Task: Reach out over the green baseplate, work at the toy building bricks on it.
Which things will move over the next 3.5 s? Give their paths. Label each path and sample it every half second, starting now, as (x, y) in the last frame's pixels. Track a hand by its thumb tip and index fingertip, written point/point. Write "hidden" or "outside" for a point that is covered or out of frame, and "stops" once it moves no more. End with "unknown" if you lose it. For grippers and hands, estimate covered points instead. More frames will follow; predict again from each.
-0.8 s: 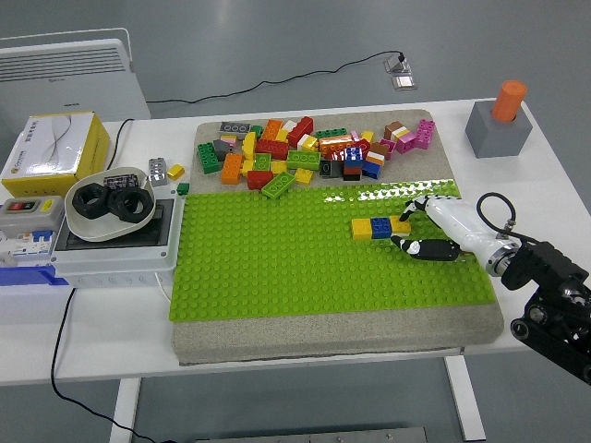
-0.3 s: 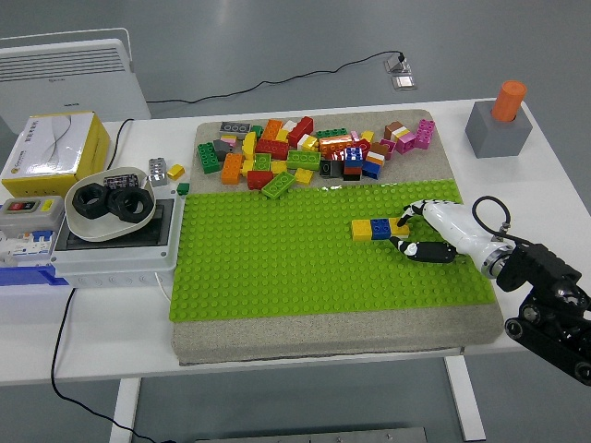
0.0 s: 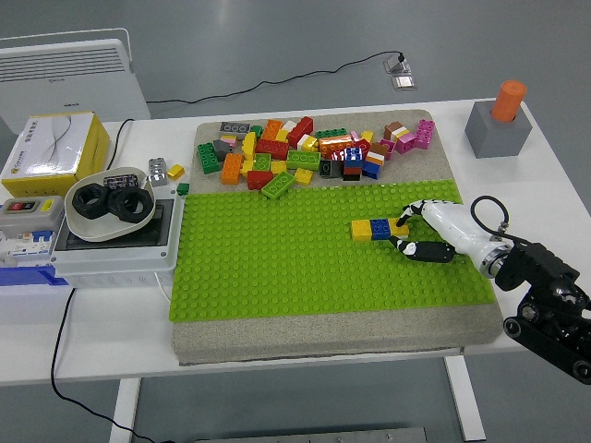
white and black robot hand: (390, 238)/(398, 224) (394, 218)/(400, 199) (444, 224)/(447, 199) (476, 242)/(476, 214) (478, 248)/(475, 219) (479, 246)/(475, 218) stops

